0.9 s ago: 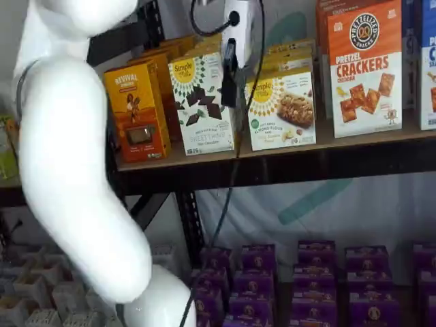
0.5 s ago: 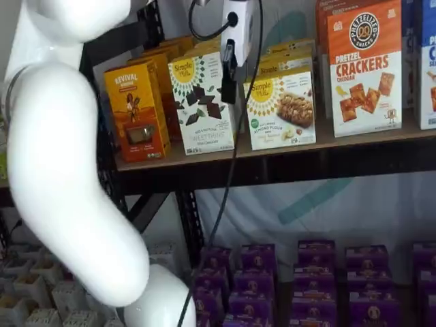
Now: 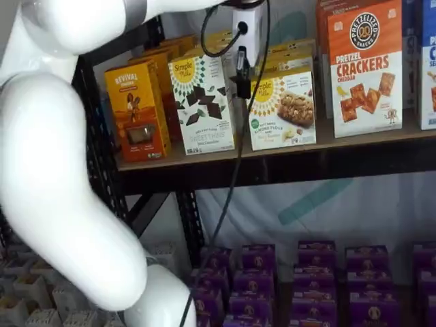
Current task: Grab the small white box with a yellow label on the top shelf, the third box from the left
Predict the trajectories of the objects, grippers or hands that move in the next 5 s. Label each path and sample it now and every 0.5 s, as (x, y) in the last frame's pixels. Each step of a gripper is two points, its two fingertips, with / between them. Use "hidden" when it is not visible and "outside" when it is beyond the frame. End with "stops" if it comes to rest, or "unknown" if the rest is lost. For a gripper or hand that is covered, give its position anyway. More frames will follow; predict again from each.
white and yellow almond flour bar box: (280, 110) (280, 110) (280, 110) (280, 110) (280, 110) (280, 110) (278, 110) (276, 110) (273, 110) (265, 113) (256, 118)
gripper: (246, 97)/(254, 67) (262, 99)/(268, 73) (269, 101)/(274, 83) (268, 107)/(273, 91) (269, 106)/(273, 93) (269, 105)/(272, 95) (270, 105)/(272, 96) (269, 104)/(272, 97) (264, 103)/(267, 96) (253, 106)/(256, 99) (245, 108)/(248, 102)

